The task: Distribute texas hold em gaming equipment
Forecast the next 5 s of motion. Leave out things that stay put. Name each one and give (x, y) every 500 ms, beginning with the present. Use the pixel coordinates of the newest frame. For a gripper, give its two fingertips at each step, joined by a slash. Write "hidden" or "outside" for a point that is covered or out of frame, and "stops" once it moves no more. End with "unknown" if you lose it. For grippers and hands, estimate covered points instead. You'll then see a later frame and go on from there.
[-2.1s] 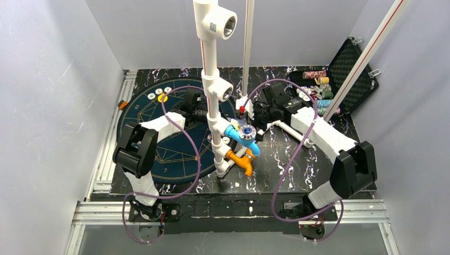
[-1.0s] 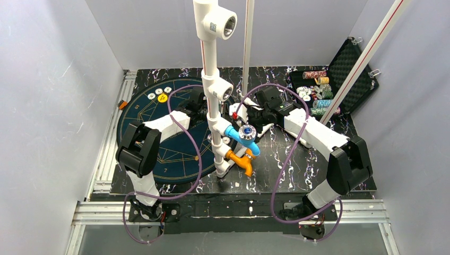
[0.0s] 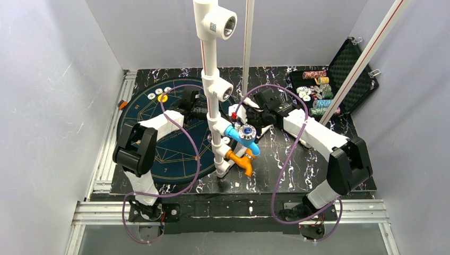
blue-backed playing card: (229, 121) (228, 121) (227, 121) (218, 118) (197, 116) (166, 136) (159, 157) (162, 167) stops
left gripper: (223, 118)/(223, 116) (219, 117)/(219, 116) (217, 117)/(217, 116) (210, 115)/(210, 113) (193, 113)/(193, 111) (161, 132)/(161, 131) (155, 154)/(157, 152) (156, 162)/(159, 160) (162, 158)/(168, 154) (190, 126)/(196, 122) (204, 125)/(208, 120)

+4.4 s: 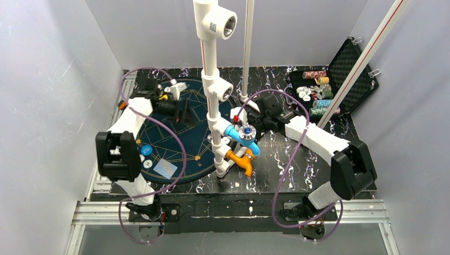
blue-backed playing card: hidden hidden hidden hidden hidden hidden (214, 121) (182, 106) (162, 105) (159, 107) (157, 104)
left gripper: (188, 126)/(195, 123) (202, 125)/(207, 120) (216, 124)/(219, 117) (221, 123)/(223, 118) (221, 122)/(222, 120) (216, 120)/(216, 119) (209, 119)/(210, 117) (178, 105)/(179, 104) (158, 106)/(159, 105) (153, 108)/(154, 107) (155, 106)/(162, 99)

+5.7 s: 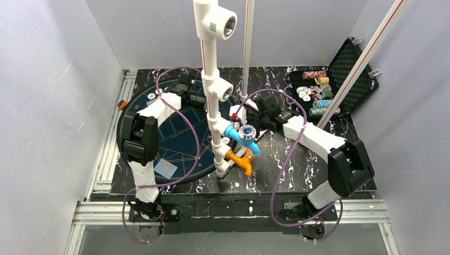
blue-backed playing card: hidden (229, 122) (229, 122) (228, 121) (214, 117) (201, 131) (200, 147) (208, 149) stops
left gripper: (219, 113)/(220, 103) (223, 117)/(225, 110) (223, 118)/(224, 114) (220, 117)/(220, 115) (209, 115)/(209, 113) (196, 130)/(197, 129) (194, 146)/(196, 145) (200, 145)/(204, 142) (204, 136)/(211, 132) (221, 124)/(224, 117) (221, 120)/(222, 118)

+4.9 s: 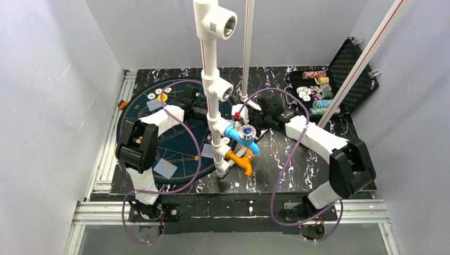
blue-backed playing card: (229, 123) (228, 123) (227, 123) (223, 121) (192, 138) (171, 155) (170, 168) stops
left gripper: (223, 120)/(224, 118) (219, 120)/(219, 118) (218, 120)/(219, 118) (213, 119)/(214, 117) (185, 137)/(186, 135) (166, 154)/(167, 152) (163, 165)/(165, 164) (179, 137)/(186, 133) (216, 123)/(220, 115) (221, 122)/(224, 114) (221, 122)/(223, 116)

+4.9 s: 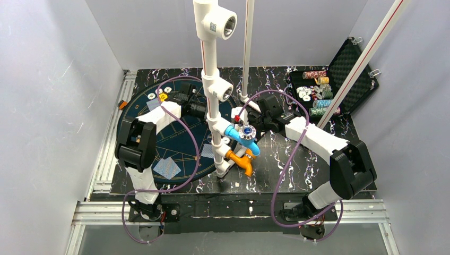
blue-backed playing card: hidden hidden hidden hidden (166, 102) (159, 106) (149, 112) (147, 113) (148, 111) hidden (148, 109)
left gripper: (220, 122)/(223, 116) (223, 121)/(224, 120) (220, 121)/(221, 119) (198, 113)/(198, 111) (173, 105)/(173, 103) (157, 106)/(157, 104) (146, 113)/(146, 112) (147, 110)/(151, 107) (153, 104)/(160, 97) (185, 103)/(191, 95) (220, 118)/(222, 111)

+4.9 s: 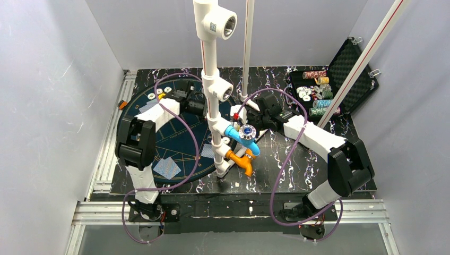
blue-backed playing card: hidden (229, 123) (219, 125) (210, 128) (200, 130) (198, 139) (205, 143) stops
left gripper: (219, 118)/(222, 109) (222, 120)/(223, 117) (213, 123)/(213, 121) (202, 126)/(204, 125) (192, 130)/(194, 128) (189, 139)/(191, 137) (197, 143)/(201, 141) (193, 126)/(199, 120) (219, 122)/(222, 115) (215, 117)/(218, 109) (219, 120)/(221, 112)

